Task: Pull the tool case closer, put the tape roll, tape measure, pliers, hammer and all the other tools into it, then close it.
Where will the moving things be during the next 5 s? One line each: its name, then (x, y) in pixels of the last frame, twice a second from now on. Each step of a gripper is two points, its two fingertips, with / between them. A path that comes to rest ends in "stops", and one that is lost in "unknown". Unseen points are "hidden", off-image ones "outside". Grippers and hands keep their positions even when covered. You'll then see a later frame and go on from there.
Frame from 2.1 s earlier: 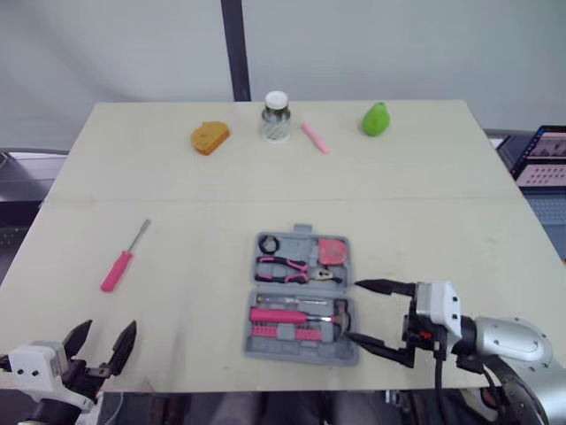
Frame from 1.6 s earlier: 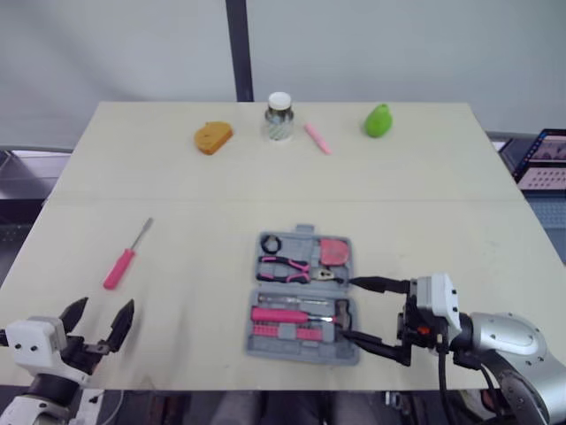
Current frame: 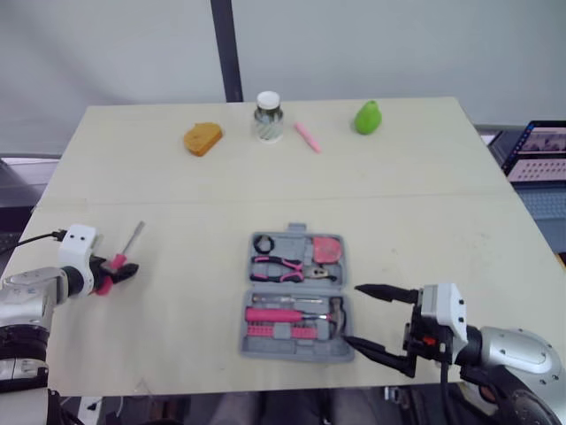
pink-handled screwdriver: (119, 262) (121, 261) (129, 272) (179, 285) (224, 301) (262, 322) (279, 332) (282, 339) (289, 342) (294, 342) (295, 344)
left gripper: (101, 256)/(139, 266) (119, 260)/(131, 264) (127, 269)/(139, 274) (176, 279)/(186, 290) (220, 293)/(227, 308) (256, 314)/(260, 331) (272, 323)/(272, 341) (276, 329)/(275, 345) (286, 333)/(285, 349) (293, 333)/(292, 349) (294, 335)/(293, 351)
right gripper: (355, 288)/(343, 337) (355, 289)/(343, 338) (360, 292)/(347, 341) (360, 291)/(348, 341) (359, 289)/(349, 341) (358, 287)/(349, 339) (365, 295)/(354, 348) (366, 300)/(356, 354) (366, 310)/(358, 368) (369, 317)/(364, 377) (375, 319)/(370, 378)

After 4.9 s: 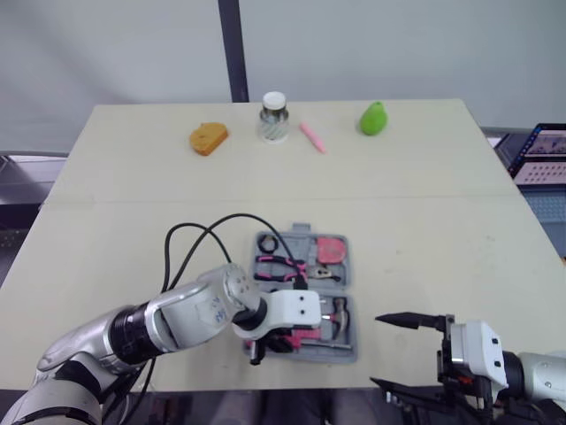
left gripper: (294, 334)/(293, 351) (294, 338)/(294, 354) (292, 335)/(290, 351) (295, 336)/(294, 352) (302, 322)/(299, 360) (296, 330)/(296, 341) (290, 336)/(290, 339) (292, 338)/(293, 341) (292, 339)/(293, 342) (292, 340)/(293, 344) (274, 327)/(275, 330)
right gripper: (374, 319)/(370, 378) (378, 319)/(372, 377) (378, 320)/(372, 378) (378, 321)/(371, 380) (378, 317)/(371, 377) (377, 312)/(370, 371) (376, 305)/(368, 363) (376, 306)/(367, 363) (376, 306)/(367, 363) (376, 305)/(368, 362) (376, 302)/(367, 358)

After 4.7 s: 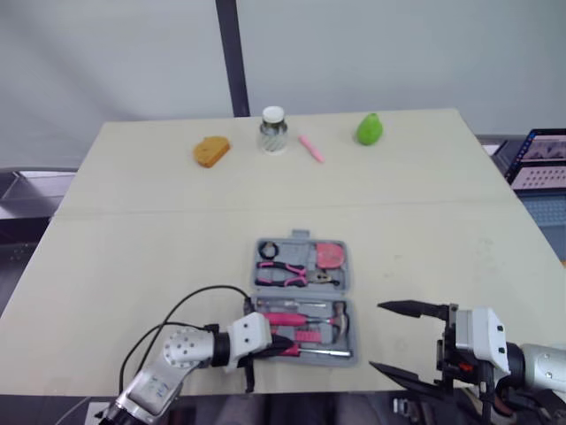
pink-handled screwdriver: (294, 350) (291, 350) (290, 350) (290, 350) (291, 349) (297, 348) (298, 346) (296, 344) (295, 344) (297, 349) (301, 360)
left gripper: (293, 341)/(294, 344) (261, 318)/(263, 321) (231, 304)/(233, 306) (203, 301)/(205, 304) (202, 299)/(203, 302) (208, 290)/(210, 293) (229, 289)/(230, 291) (249, 283)/(251, 286) (258, 280)/(260, 283) (261, 285)/(263, 288) (261, 295)/(262, 298)
right gripper: (377, 305)/(369, 362) (375, 300)/(367, 355) (374, 296)/(365, 348) (373, 291)/(364, 341) (374, 287)/(364, 336) (384, 287)/(371, 324) (386, 293)/(379, 308) (376, 294)/(374, 296) (362, 290)/(360, 293) (353, 292)/(351, 295) (350, 298)/(349, 301)

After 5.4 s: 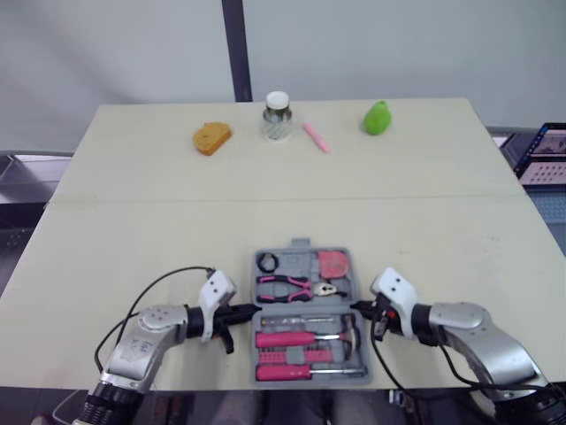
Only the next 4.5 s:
pink-handled screwdriver: (305, 372) (303, 376) (302, 377) (302, 377) (302, 377) (302, 377) (300, 378) (299, 378) (280, 392) hidden
grey tool case: (308, 317) (307, 321) (307, 322) (307, 322) (307, 322) (306, 322) (305, 322) (303, 321) (298, 344) (298, 373)
left gripper: (260, 307)/(262, 310) (260, 309)/(262, 312) (260, 308)/(262, 311) (231, 323)/(233, 326) (249, 342)/(251, 346) (269, 354)/(270, 357) (273, 353)/(274, 356) (278, 352)/(279, 355) (239, 357)/(240, 360) (137, 350)/(138, 353)
right gripper: (351, 305)/(349, 307) (352, 310)/(350, 313) (353, 313)/(351, 315) (379, 290)/(378, 293) (379, 278)/(369, 285) (368, 273)/(353, 280) (350, 273)/(339, 275) (333, 273)/(325, 269) (352, 297)/(339, 329) (375, 359)/(376, 413)

